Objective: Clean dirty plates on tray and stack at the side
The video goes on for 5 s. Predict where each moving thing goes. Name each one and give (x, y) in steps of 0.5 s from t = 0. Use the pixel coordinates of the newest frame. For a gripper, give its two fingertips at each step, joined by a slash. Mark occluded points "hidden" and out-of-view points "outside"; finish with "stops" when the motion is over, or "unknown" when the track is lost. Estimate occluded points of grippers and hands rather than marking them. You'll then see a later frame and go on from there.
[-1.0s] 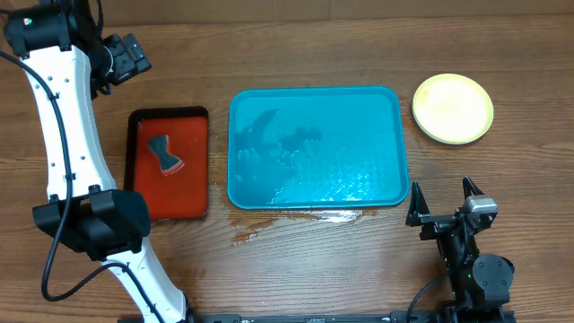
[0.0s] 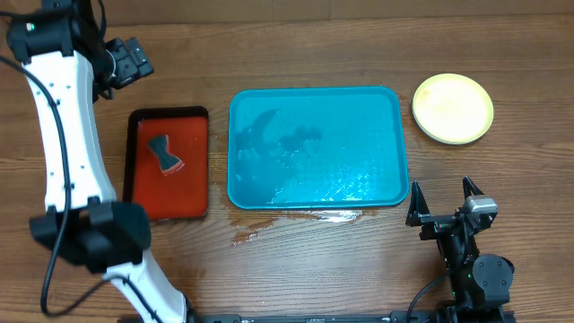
robot's left gripper: (101, 96)/(145, 72) (121, 146)/(165, 123) (136, 192)/(178, 172) (147, 191)/(189, 179) (148, 197)/(190, 185) (146, 195)/(192, 187) (145, 195)/(192, 187) (149, 193)/(197, 188) stops

